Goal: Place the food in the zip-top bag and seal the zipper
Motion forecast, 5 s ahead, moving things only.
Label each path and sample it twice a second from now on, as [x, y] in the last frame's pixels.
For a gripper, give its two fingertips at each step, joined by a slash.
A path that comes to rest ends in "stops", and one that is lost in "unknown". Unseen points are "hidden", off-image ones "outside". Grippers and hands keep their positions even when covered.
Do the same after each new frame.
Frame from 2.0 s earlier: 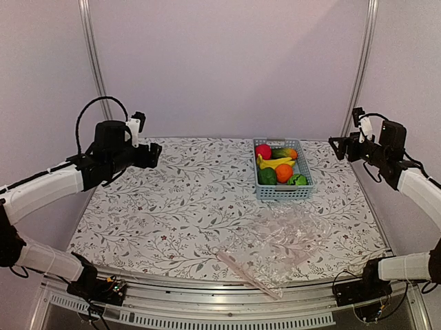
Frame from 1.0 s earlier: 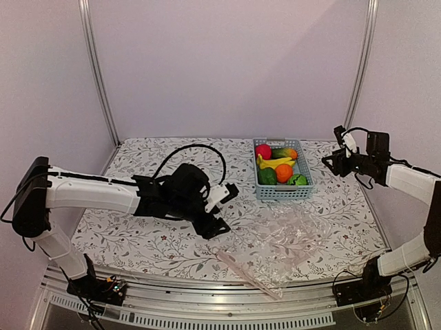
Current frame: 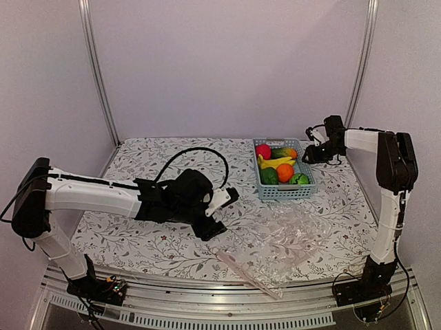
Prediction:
clear zip-top bag: [277, 246] [279, 247] [285, 253] [288, 261] [288, 261] [275, 256] [198, 212] [203, 184] [220, 181] [192, 152] [160, 164]
blue plastic basket: [284, 171] [292, 173] [314, 181] [324, 190] [325, 190] [325, 190] [325, 190] [325, 191] [325, 192] stops
yellow banana bunch: [275, 163] [283, 166] [305, 174] [316, 183] [316, 183] [316, 183] [316, 183] [317, 184] [317, 185] stops
green bell pepper: [269, 177] [282, 182] [303, 190] [313, 201] [313, 201] [313, 201] [313, 201] [313, 202] [314, 204] stops
red apple: [263, 152] [268, 157] [291, 163] [301, 170] [301, 171] [301, 171] [301, 171] [301, 171] stops
green-orange mango: [284, 154] [288, 156] [311, 164] [322, 172] [322, 172] [322, 172] [322, 172] [322, 173] stops
round orange: [285, 173] [296, 176] [316, 185] [327, 195] [327, 195] [327, 195] [327, 195] [327, 196] [327, 198] stops
small striped watermelon: [299, 181] [312, 183] [332, 193] [342, 205] [342, 205] [342, 205] [342, 205] [343, 206] [344, 208] stops
robot's left gripper: [214, 212]/[225, 231] [216, 214]/[226, 233] [233, 242]/[234, 269] [237, 255]/[233, 274] [243, 259]/[241, 265] [229, 248]/[229, 248] [147, 173]/[147, 173] [173, 187]/[173, 187] [186, 185]/[186, 185] [134, 143]/[134, 143] [140, 177]/[140, 177]
robot's right gripper: [304, 160]/[311, 160] [311, 161]/[313, 161] [343, 175]/[344, 175] [343, 186]/[350, 186] [343, 183]/[351, 183] [344, 182]/[353, 182] [339, 167]/[347, 165] [330, 200]/[332, 197] [330, 222]/[331, 218] [322, 201]/[325, 195] [330, 214]/[332, 210]

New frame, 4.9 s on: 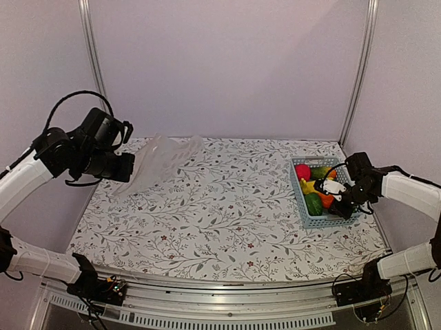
clear zip-top bag: [157, 163] [178, 173] [186, 169] [196, 174] [200, 178] [199, 178] [194, 180] [187, 176] [186, 176] [195, 162] [205, 156]
blue plastic basket: [325, 193] [329, 209] stops
yellow banana bunch: [317, 186] [320, 201] stops
green bell pepper: [314, 205] [318, 223] stops
red apple: [302, 173] [304, 188] stops
green-orange mango: [322, 174] [325, 187] stops
round orange: [327, 198] [332, 214] stops
small striped watermelon: [344, 208] [349, 225] stops
robot's left gripper: [131, 170]/[131, 170] [179, 183]/[179, 183] [188, 166]/[188, 166] [204, 162]/[204, 162] [214, 172]/[214, 172] [212, 171]/[212, 171] [204, 171]/[204, 171] [183, 163]/[198, 161] [180, 158]/[195, 153] [185, 142]/[198, 136] [198, 138]/[199, 138]
robot's right gripper: [330, 212]/[332, 208] [328, 231]/[330, 227] [307, 176]/[310, 167] [242, 159]/[247, 150] [218, 160]/[224, 152] [212, 166]/[217, 158] [211, 160]/[214, 157] [209, 157]/[210, 157] [206, 159]/[206, 159] [212, 144]/[212, 144] [220, 138]/[220, 138]

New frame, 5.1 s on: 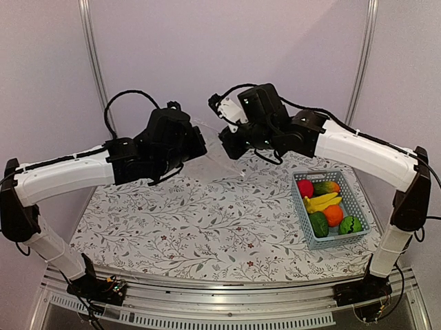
clear zip-top bag: [207, 155] [214, 163] [223, 166] [235, 155] [239, 151] [236, 149] [228, 157] [209, 154] [186, 148] [164, 143] [182, 157]
robot's left gripper: [199, 139]/[199, 139] [212, 148]/[212, 148] [215, 152]/[215, 152] [201, 151]/[219, 147] [229, 160]/[247, 155] [234, 159]/[248, 154] [228, 154]/[228, 154] [218, 155]/[218, 155] [211, 154]/[211, 154] [152, 144]/[152, 144] [210, 172]/[210, 172]
robot's right gripper: [222, 136]/[223, 136] [225, 136]/[231, 131] [230, 136]/[230, 136] [239, 126]/[239, 126] [242, 124]/[242, 124] [241, 124]/[241, 124] [238, 145]/[244, 142] [248, 146]/[258, 141] [239, 151]/[251, 137] [278, 169]/[284, 145] [305, 169]/[319, 151]

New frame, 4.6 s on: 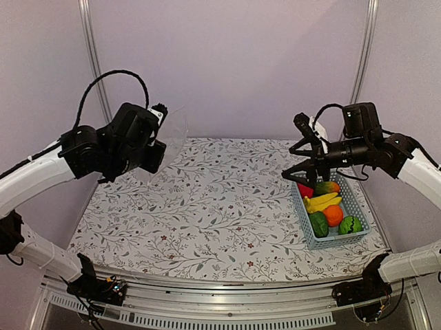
clear zip-top bag: [164, 145] [187, 160] [210, 176] [217, 175] [218, 167] [218, 166] [217, 173] [219, 169] [224, 161] [244, 138] [249, 143]
yellow banana bunch: [321, 203] [321, 203] [321, 203] [321, 203] [321, 203] [321, 202] [319, 194] [307, 168] [292, 138] [287, 126] [281, 126]
round orange: [333, 216] [333, 216] [333, 216] [333, 216] [333, 216] [333, 216] [334, 212] [337, 206] [338, 202] stops
robot's left gripper: [156, 148]/[156, 148] [217, 178]/[217, 178] [219, 178]/[219, 178] [216, 176]/[216, 176] [215, 170]/[215, 170] [219, 169]/[219, 169] [219, 173]/[219, 173] [222, 171]/[222, 171] [229, 157]/[229, 157] [246, 132]/[246, 132] [254, 137]/[254, 137]
robot's right gripper: [283, 175]/[291, 151] [308, 175]/[321, 158] [309, 195]/[320, 180] [302, 191]/[311, 181] [305, 197]/[313, 190] [306, 204]/[310, 201] [313, 192]/[315, 191] [306, 173]/[306, 172] [307, 133]/[306, 131] [309, 119]/[307, 118] [303, 116]/[302, 115]

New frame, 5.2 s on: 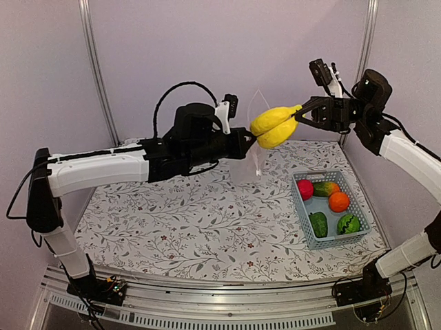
clear zip-top bag: [250, 143] [245, 147] [246, 153] [243, 162] [207, 155] [205, 177] [209, 182] [212, 184] stops
yellow banana bunch: [274, 126] [271, 125] [266, 144] [239, 188] [211, 175] [176, 188] [181, 195] [186, 197] stops
robot's left gripper: [255, 137]/[255, 137] [250, 135]/[250, 135] [253, 136]/[253, 136] [247, 143]/[247, 143] [191, 135]/[191, 135] [215, 169]/[215, 169] [213, 175]/[213, 175] [222, 182]/[222, 182] stops
robot's right gripper: [294, 116]/[292, 116] [289, 115]/[288, 115] [280, 122]/[279, 123] [288, 123]/[290, 119] [306, 144]/[314, 136] [311, 167]/[321, 158] [311, 176]/[320, 167] [316, 208]/[326, 192] [316, 221]/[325, 207] [313, 224]/[320, 215] [315, 217]/[321, 210]

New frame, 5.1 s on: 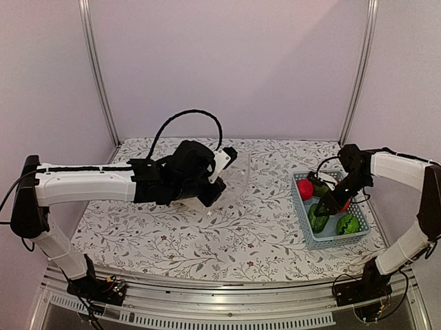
clear zip-top bag: [213, 185] [221, 182] [235, 179] [247, 181] [249, 181] [250, 180] [246, 176] [227, 173] [216, 188] [214, 192] [213, 190]
yellow banana bunch: [187, 197] [193, 197] [205, 195] [222, 196] [224, 197] [223, 199] [222, 200] [217, 209] [208, 229] [206, 234] [205, 234]
green bell pepper: [318, 218] [316, 172] [293, 145] [271, 153] [254, 165] [239, 176] [230, 185] [225, 192] [208, 214] [203, 220] [201, 220]
robot's left gripper: [221, 182]/[221, 182] [228, 179]/[228, 179] [243, 171]/[243, 171] [254, 167]/[254, 167] [256, 168]/[256, 168] [256, 168]/[256, 168] [246, 169]/[246, 169] [213, 163]/[213, 163] [211, 165]/[211, 165] [214, 169]/[214, 169] [200, 165]/[200, 165]
robot's right gripper: [316, 214]/[322, 207] [318, 170]/[324, 161] [298, 139]/[300, 128] [271, 151]/[273, 140] [271, 160]/[274, 149] [262, 171]/[268, 151] [277, 152]/[285, 131] [309, 174]/[322, 161] [307, 175]/[320, 167] [302, 177]/[313, 171] [301, 184]/[314, 177]

